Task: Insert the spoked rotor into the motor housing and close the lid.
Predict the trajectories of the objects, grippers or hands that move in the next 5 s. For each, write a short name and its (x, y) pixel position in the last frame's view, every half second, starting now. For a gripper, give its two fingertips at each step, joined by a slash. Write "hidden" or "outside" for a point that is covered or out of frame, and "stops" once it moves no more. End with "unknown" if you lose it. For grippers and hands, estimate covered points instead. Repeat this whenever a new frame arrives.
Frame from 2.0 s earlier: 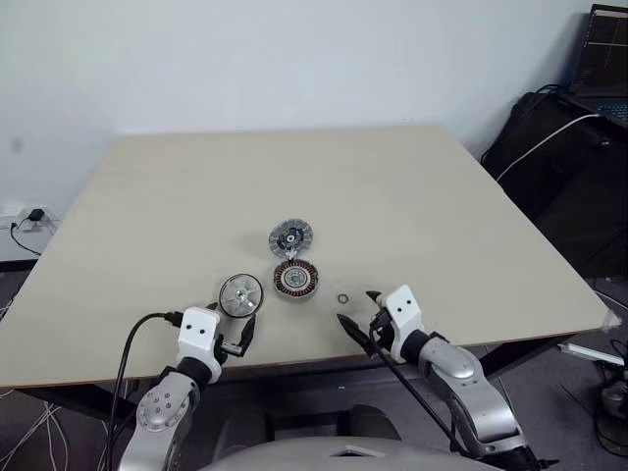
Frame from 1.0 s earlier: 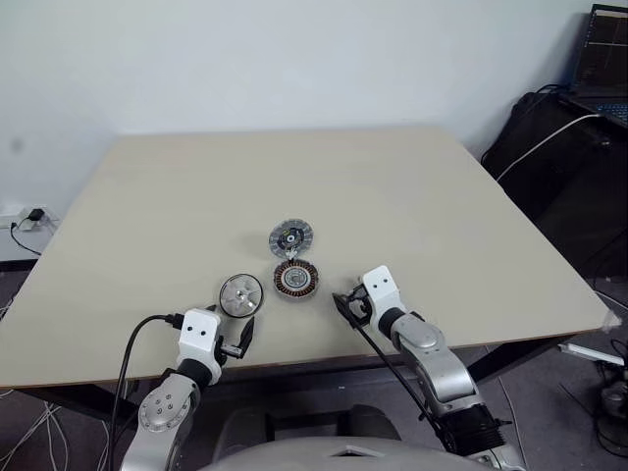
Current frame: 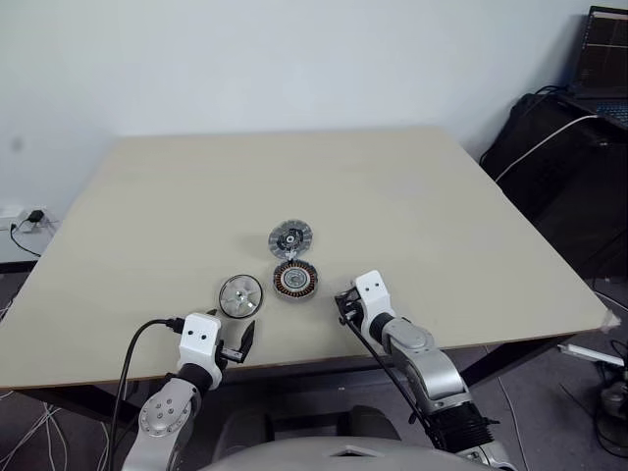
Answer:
small metal ring: (341, 299) (328, 278) (292, 276) stops
right gripper: (336, 298)/(342, 294) (325, 276)/(332, 273) (290, 276)/(296, 272) (284, 276)/(289, 272) (284, 279)/(289, 275) (275, 286)/(295, 271) (289, 276)/(297, 268) (290, 276)/(295, 270) (287, 278)/(292, 273) stops

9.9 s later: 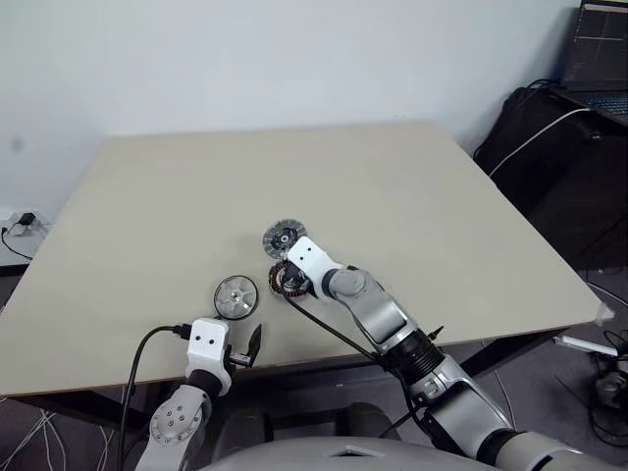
right gripper: (281, 281)/(286, 276) (277, 279)/(281, 274) (277, 279)/(281, 274) (277, 276)/(282, 271) (275, 279)/(280, 274) (277, 280)/(282, 275) (280, 280)/(285, 275) (281, 277)/(286, 272) (281, 276)/(286, 271) (281, 274)/(286, 269) (292, 274)/(297, 269)

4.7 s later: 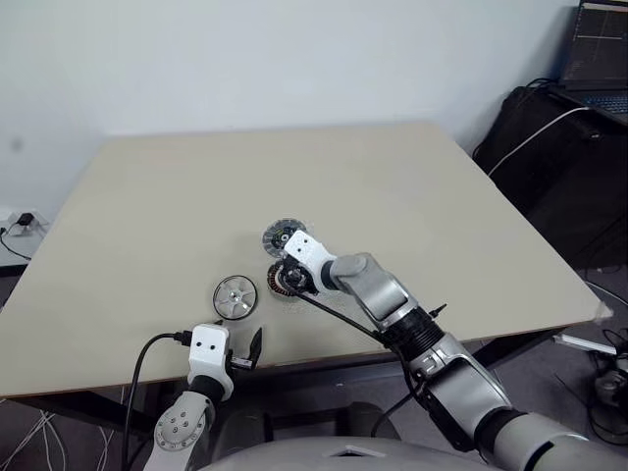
spoked rotor: (235, 297) (236, 297) (237, 296) (238, 295) (242, 291) (239, 288) (242, 280) (274, 262) (290, 263) (293, 273) (293, 273)
left gripper: (222, 320)/(261, 327) (211, 308)/(249, 308) (201, 296)/(237, 290) (222, 301)/(249, 292) (240, 298)/(254, 285) (236, 291)/(239, 281) (240, 285)/(243, 277) (270, 269)/(273, 261) (286, 270)/(289, 262) (289, 278)/(293, 268) (289, 276)/(293, 262)
right gripper: (281, 273)/(286, 268) (299, 275)/(305, 270) (318, 276)/(324, 272) (322, 277)/(328, 273) (323, 277)/(329, 273) (323, 278)/(329, 274) (325, 277)/(330, 274) (333, 276)/(339, 273) stops

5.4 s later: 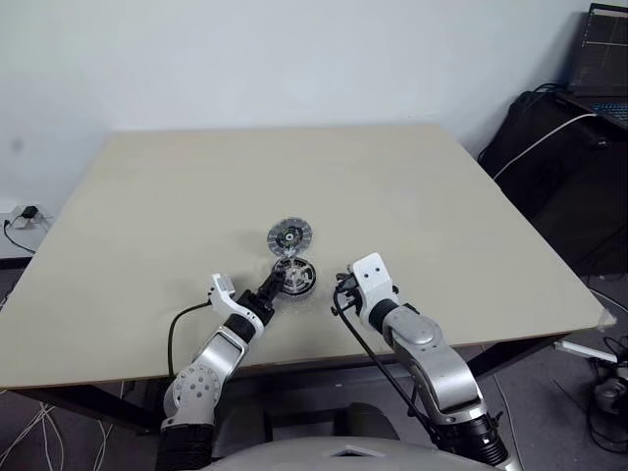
spoked rotor: (293, 276) (291, 277) (291, 277) (289, 277) (291, 277) (292, 277) (295, 275) (298, 273) (315, 279) stops
motor housing with copper coils: (292, 280) (291, 280) (291, 280) (289, 280) (291, 280) (292, 280) (295, 278) (298, 276) (315, 282) stops
round lid with circuit board: (289, 237) (287, 236) (287, 236) (286, 236) (287, 236) (289, 236) (296, 238) (308, 239) (339, 250) stops
left gripper: (280, 279)/(284, 268) (262, 287)/(272, 286) (250, 295)/(255, 289) (250, 301)/(255, 296) (254, 301)/(259, 296) (255, 302)/(260, 298) (255, 303)/(260, 298) (256, 303)/(261, 298) (258, 305)/(263, 301) stops
right gripper: (336, 277)/(341, 273) (334, 276)/(339, 272) (299, 271)/(305, 266) (286, 274)/(292, 269) (301, 282)/(306, 275) (299, 289)/(304, 277) (298, 293)/(302, 269) (297, 294)/(302, 259) (308, 300)/(324, 266) (325, 304)/(343, 270) (315, 297)/(325, 272)

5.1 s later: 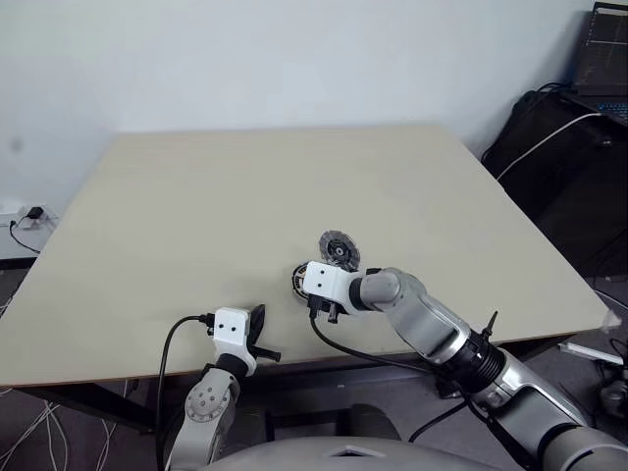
spoked rotor: (313, 281) (313, 281) (315, 279) (320, 276) (315, 280) (315, 271) (312, 281) (291, 286) stops
motor housing with copper coils: (313, 284) (313, 284) (315, 282) (320, 279) (312, 282) (309, 271) (307, 282) (291, 289) stops
round lid with circuit board: (339, 251) (339, 251) (344, 255) (360, 269) (360, 275) hidden hidden (331, 272) stops
right gripper: (312, 294)/(320, 272) (317, 295)/(324, 272) (321, 297)/(327, 270) (317, 300)/(325, 265) (313, 301)/(324, 266) (313, 293)/(329, 261) (313, 304)/(325, 269) (288, 294)/(302, 269) (309, 255)/(333, 239) (365, 258)/(393, 248) (342, 280)/(349, 275)

